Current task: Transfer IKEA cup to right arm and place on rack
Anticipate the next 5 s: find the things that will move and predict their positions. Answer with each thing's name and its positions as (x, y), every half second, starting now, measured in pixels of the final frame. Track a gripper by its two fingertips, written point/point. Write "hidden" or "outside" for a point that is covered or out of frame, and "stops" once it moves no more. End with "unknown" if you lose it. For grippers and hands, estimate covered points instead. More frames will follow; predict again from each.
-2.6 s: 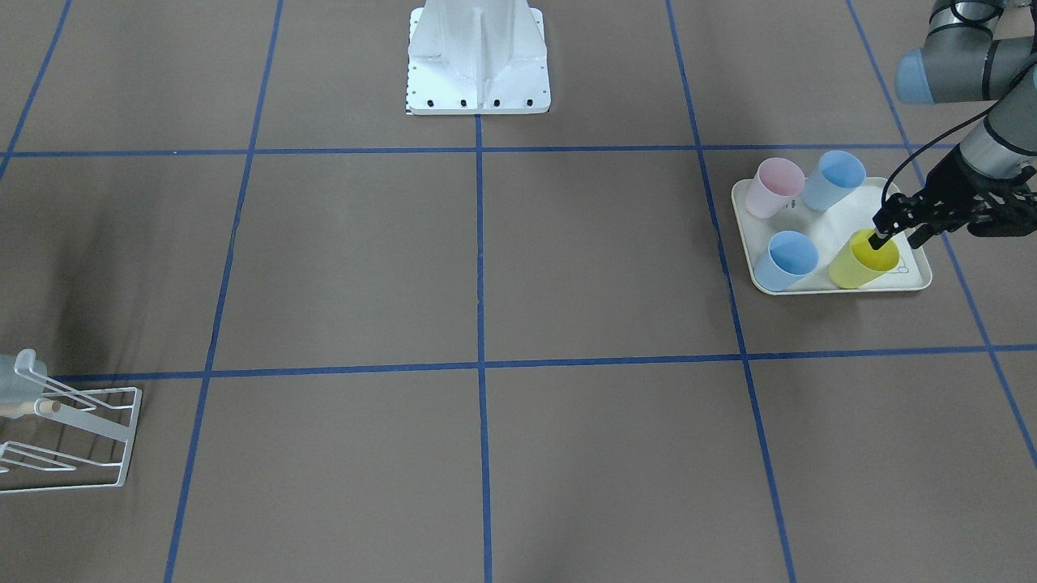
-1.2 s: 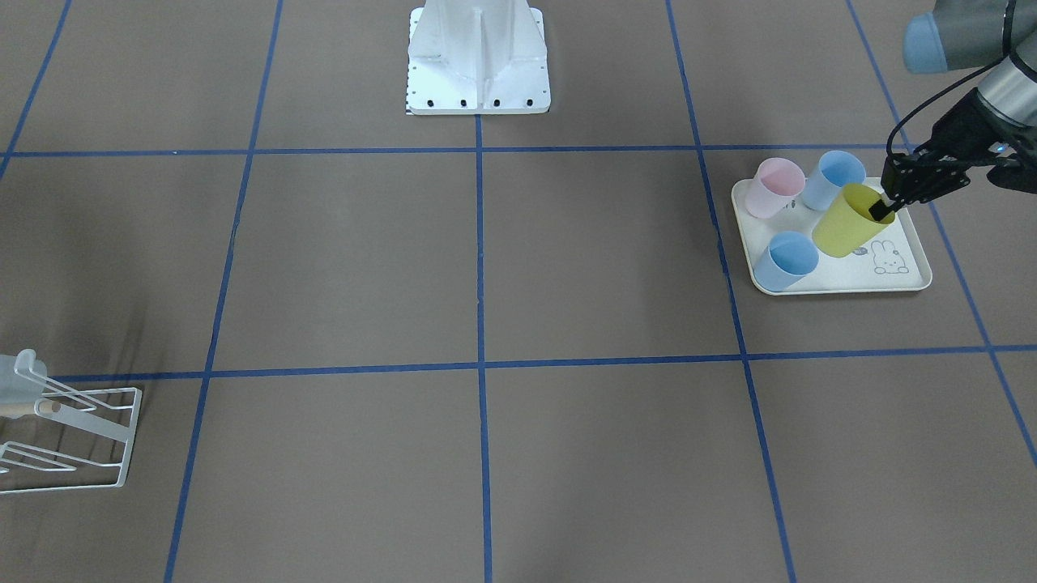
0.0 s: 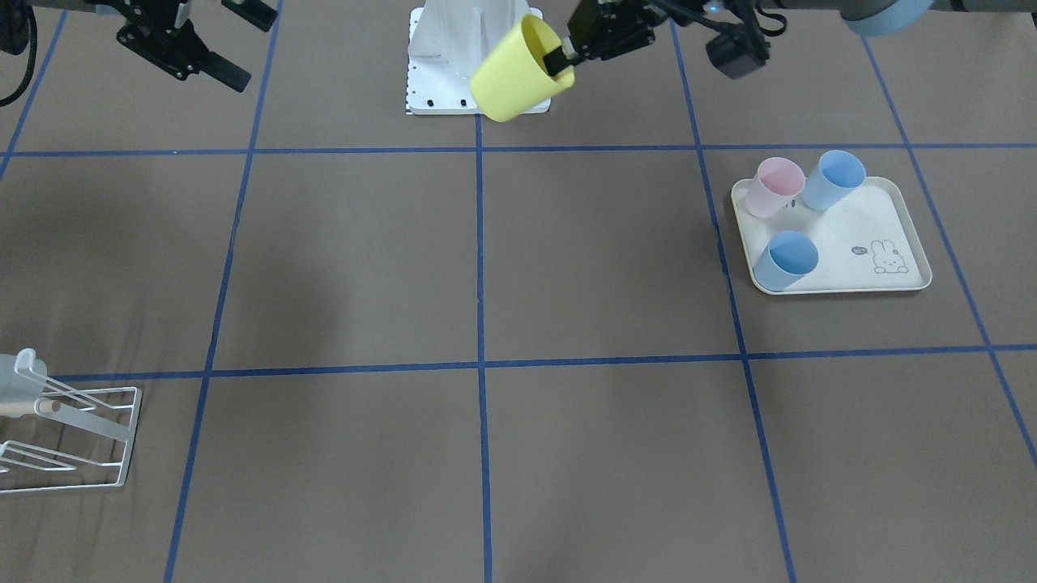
yellow cup: (520, 68) (431, 20) hidden hidden hidden hidden hidden hidden hidden (332, 113) (236, 197)
robot's left gripper: (548, 68)/(547, 67) outside outside outside outside outside outside outside (535, 48)/(526, 13) (681, 158)/(652, 137) (823, 210)/(772, 204)
robot's right gripper: (282, 29)/(257, 86) outside/(340, 22) outside outside outside outside outside outside outside/(381, 21) (330, 82)/(324, 134) (243, 181)/(215, 219)

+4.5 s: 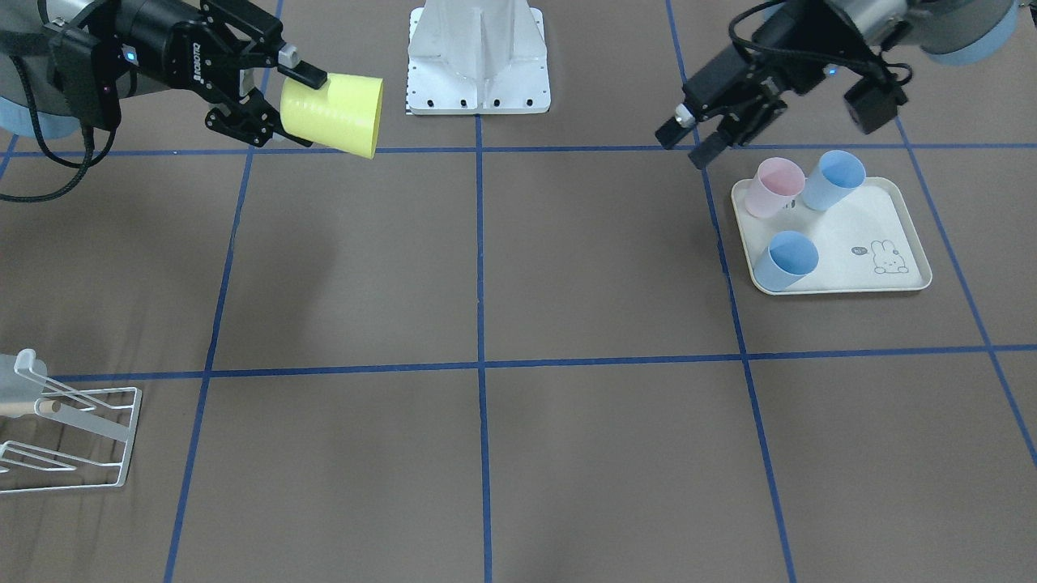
yellow cup: (332, 113) (229, 203) (115, 252) (74, 277) (52, 296) (29, 316) (23, 337) (22, 358) (29, 372) (50, 369) (50, 369)
robot's left gripper: (692, 163)/(661, 143) (831, 212)/(779, 207) (904, 202)/(845, 203) (920, 194)/(860, 197) (919, 192)/(859, 195) (919, 192)/(859, 195) (919, 192)/(859, 195) (918, 192)/(858, 195) (920, 194)/(860, 197) (934, 189)/(872, 191) (943, 162)/(883, 163)
robot's right gripper: (328, 90)/(320, 140) (233, 186)/(204, 223) (122, 236)/(80, 264) (58, 263)/(6, 284) (39, 284)/outside (29, 301)/outside (22, 321)/outside (21, 349)/outside (33, 359)/outside (43, 353)/outside (46, 344)/outside

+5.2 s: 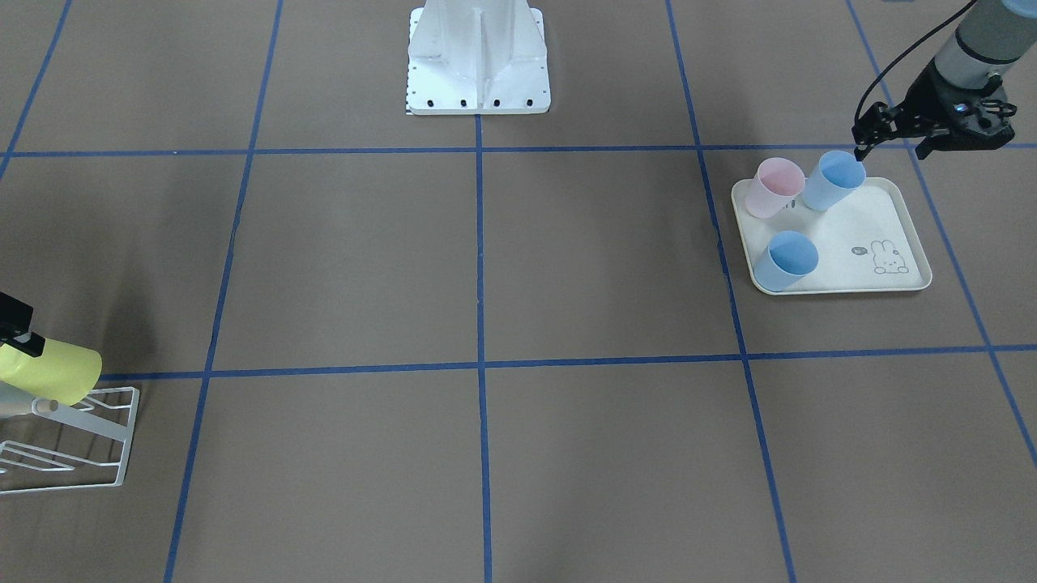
light blue cup: (833, 180) (833, 180) (832, 179) (830, 179) (828, 178) (866, 174) (819, 157) (681, 129) (590, 94) (507, 58) (433, 26)
robot's left gripper: (918, 157)/(861, 158) (885, 161)/(831, 161) (878, 166)/(829, 165) (871, 173)/(832, 172) (852, 175)/(849, 175) (904, 171)/(902, 171) (888, 158)/(886, 158) (716, 121)/(715, 122) (542, 74)/(540, 73) (477, 41)/(476, 41) (462, 10)/(462, 9)
robot's right gripper: (49, 348)/outside (53, 320)/outside (49, 265)/outside (48, 261)/outside (50, 258)/outside (51, 257)/outside (54, 233)/outside (104, 176)/(37, 189) (225, 125)/(177, 147) (294, 62)/(261, 107) outside/(348, 37)

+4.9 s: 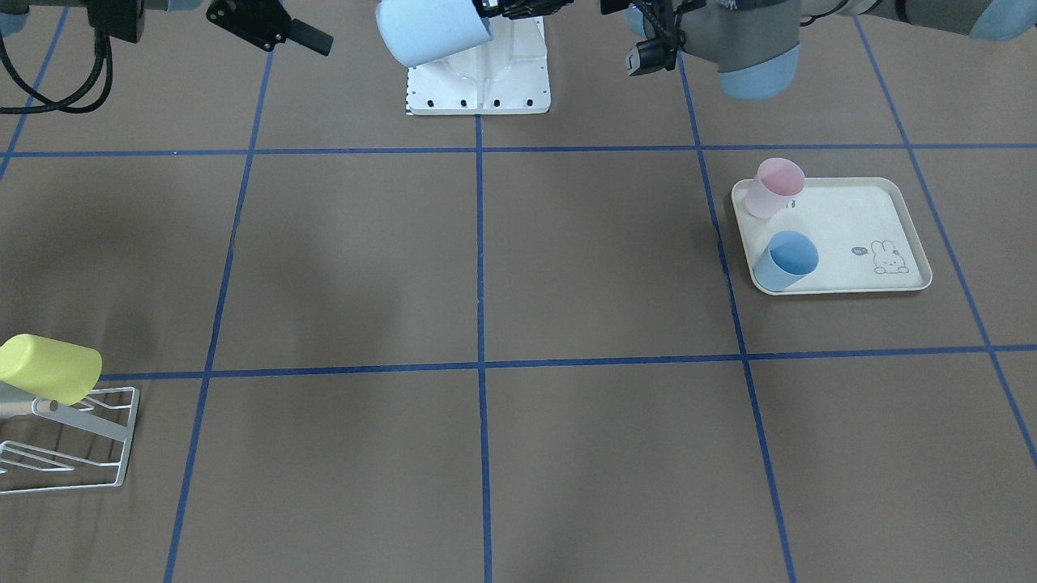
robot's left gripper: (461, 11)/(460, 11) outside outside outside outside outside outside outside outside (560, 48)/(575, 18) (646, 130)/(632, 101)
robot's right gripper: outside/(340, 46) outside outside/(417, 2) outside outside outside outside outside outside outside/(398, 25) (294, 104)/(275, 151)

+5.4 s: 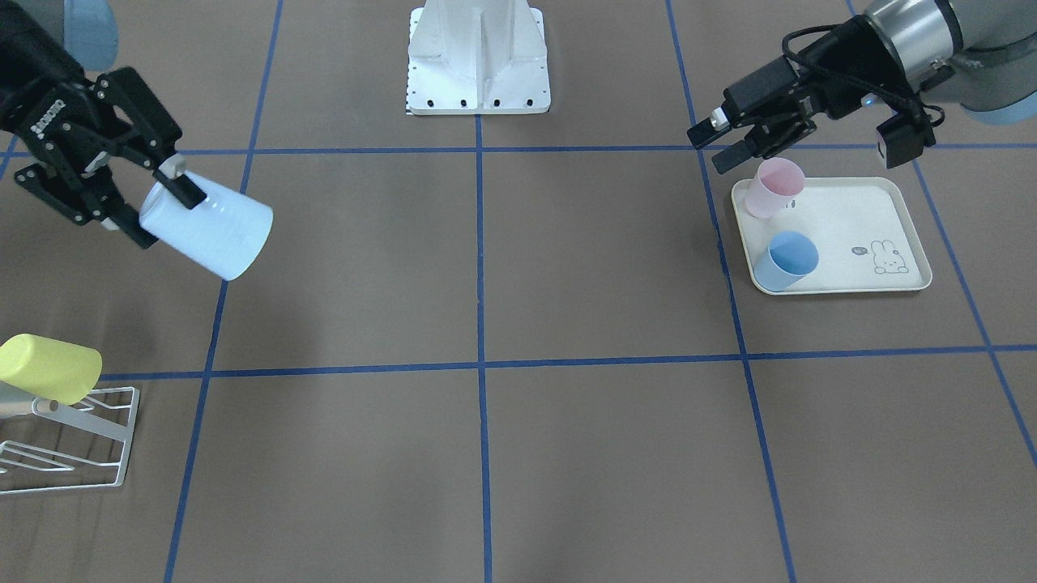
light blue cup: (207, 223) (89, 312) hidden hidden hidden hidden (5, 455) (15, 457) (27, 459) stops
robot's left gripper: (713, 166)/(691, 141) (766, 195)/(737, 175) (831, 223)/(791, 205) (900, 246)/(848, 229) (963, 222)/(892, 211) (975, 209)/(901, 202) (975, 207)/(901, 201) (942, 198)/(875, 195) (871, 180)/(813, 179) (838, 175)/(783, 172) (831, 180)/(781, 178)
robot's right gripper: (207, 208)/(168, 242) (86, 308)/(26, 327) outside outside outside outside outside (4, 468)/outside (23, 463)/outside (28, 462)/outside (30, 458)/outside

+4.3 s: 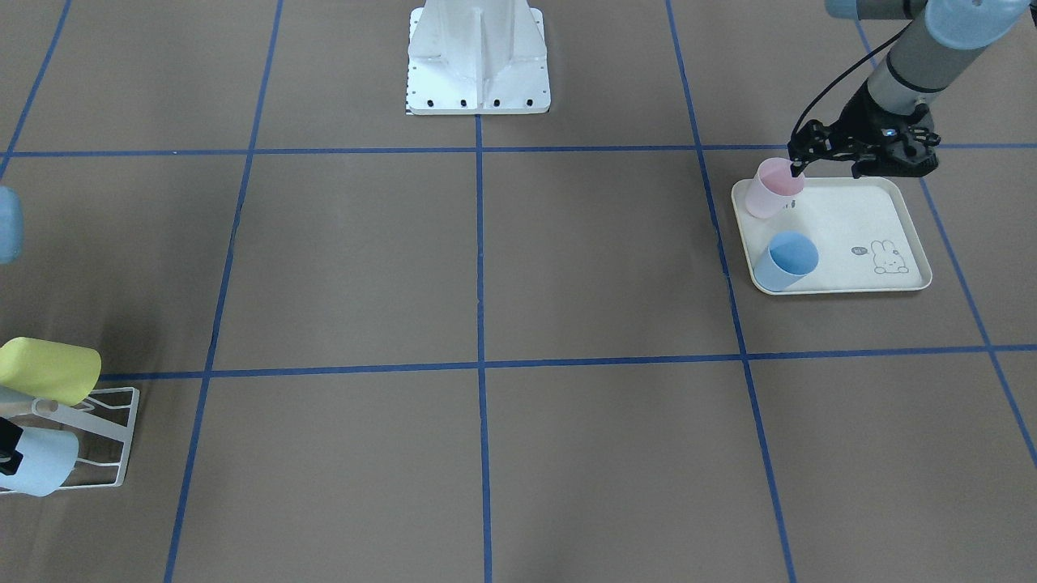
pink cup: (773, 186) (773, 186) (769, 182) (763, 175) (759, 170) (751, 163) (676, 132) (602, 100) (530, 70) hidden hidden
robot's left gripper: (850, 175)/(794, 172) (834, 177)/(780, 175) (826, 180)/(781, 178) (789, 167)/(782, 167) (801, 148)/(799, 148) (776, 152)/(774, 152) (702, 138)/(701, 138) (595, 88)/(593, 88) (551, 57)/(550, 56) (555, 7)/(555, 6) outside
robot's right gripper: (26, 463)/outside (30, 460)/outside (30, 451)/outside (31, 438)/outside (34, 425)/outside (120, 344)/(42, 354) (286, 235)/(220, 249) (434, 103)/(377, 139) outside/(456, 41) outside/(457, 10) outside

